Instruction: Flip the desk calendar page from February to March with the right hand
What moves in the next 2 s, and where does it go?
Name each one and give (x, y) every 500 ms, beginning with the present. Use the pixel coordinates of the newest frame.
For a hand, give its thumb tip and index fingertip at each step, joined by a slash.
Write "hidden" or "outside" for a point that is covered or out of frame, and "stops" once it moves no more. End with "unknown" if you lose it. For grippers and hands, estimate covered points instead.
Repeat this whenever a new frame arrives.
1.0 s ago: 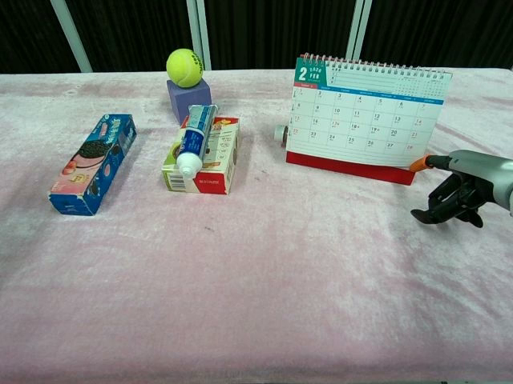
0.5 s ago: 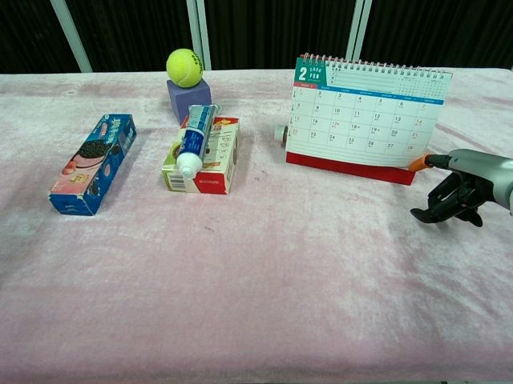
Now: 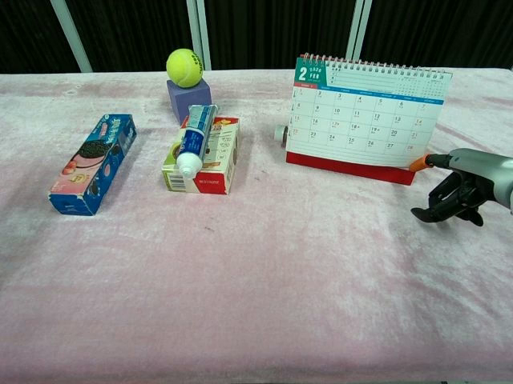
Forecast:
February calendar page: (365, 113) (362, 113) (362, 47) (373, 45) (377, 65)
right robot hand: (412, 210)/(410, 169) (406, 201)/(402, 166) (382, 147)/(375, 114) (383, 68)/(384, 26) (398, 75)/(393, 6)

